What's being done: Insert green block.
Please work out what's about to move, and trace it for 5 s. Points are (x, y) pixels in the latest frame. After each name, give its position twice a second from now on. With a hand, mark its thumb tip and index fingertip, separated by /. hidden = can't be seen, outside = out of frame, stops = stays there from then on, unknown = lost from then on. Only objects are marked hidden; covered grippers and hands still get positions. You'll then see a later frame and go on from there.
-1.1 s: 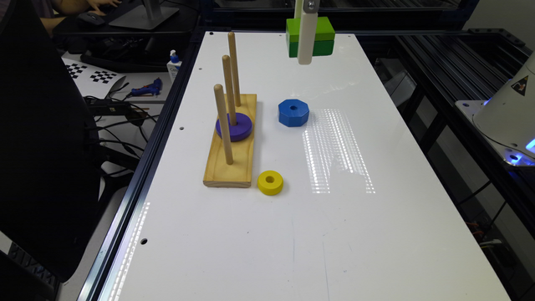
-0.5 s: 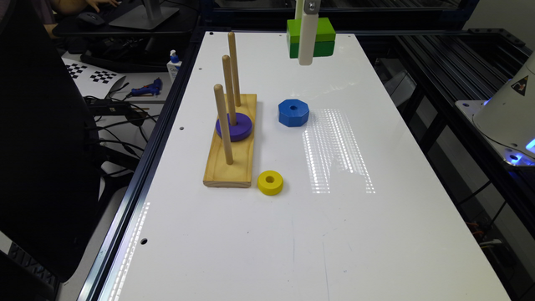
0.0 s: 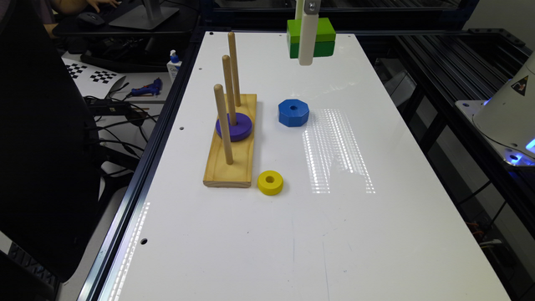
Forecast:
green block: (311, 38) (311, 38) (306, 38) (290, 40) (267, 44) (242, 50) (227, 53) (229, 58) (230, 62) (229, 68) (229, 73)
human hand: (99, 12)/(117, 3) (99, 12)/(117, 3) (99, 12)/(117, 3) outside outside outside (88, 14)/(97, 15) (88, 14)/(97, 15) (88, 14)/(99, 13) (90, 12)/(105, 8) (92, 10)/(111, 3)
gripper: (305, 56) (305, 57) (308, 53) (289, 58) (267, 65) (246, 68) (234, 71) (235, 75) (236, 80) (236, 85) (236, 88)

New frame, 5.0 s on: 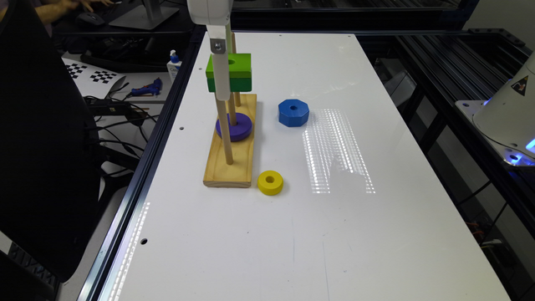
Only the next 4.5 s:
green block: (229, 73) (229, 73) (223, 74) (216, 76) (209, 78) (210, 79) (213, 81) (214, 81) stops
human hand: (92, 10)/(111, 3) (102, 9)/(114, 9) (104, 9)/(115, 10) (104, 9)/(115, 9) (104, 8)/(115, 9) (101, 10)/(114, 8) (95, 10)/(110, 6) (86, 8)/(98, 8) (76, 6)/(89, 5) (81, 8)/(91, 8)
gripper: (236, 88) (236, 88) (232, 84) (223, 88) (217, 93) (218, 94) (220, 96) (221, 97) (224, 98) (227, 102)

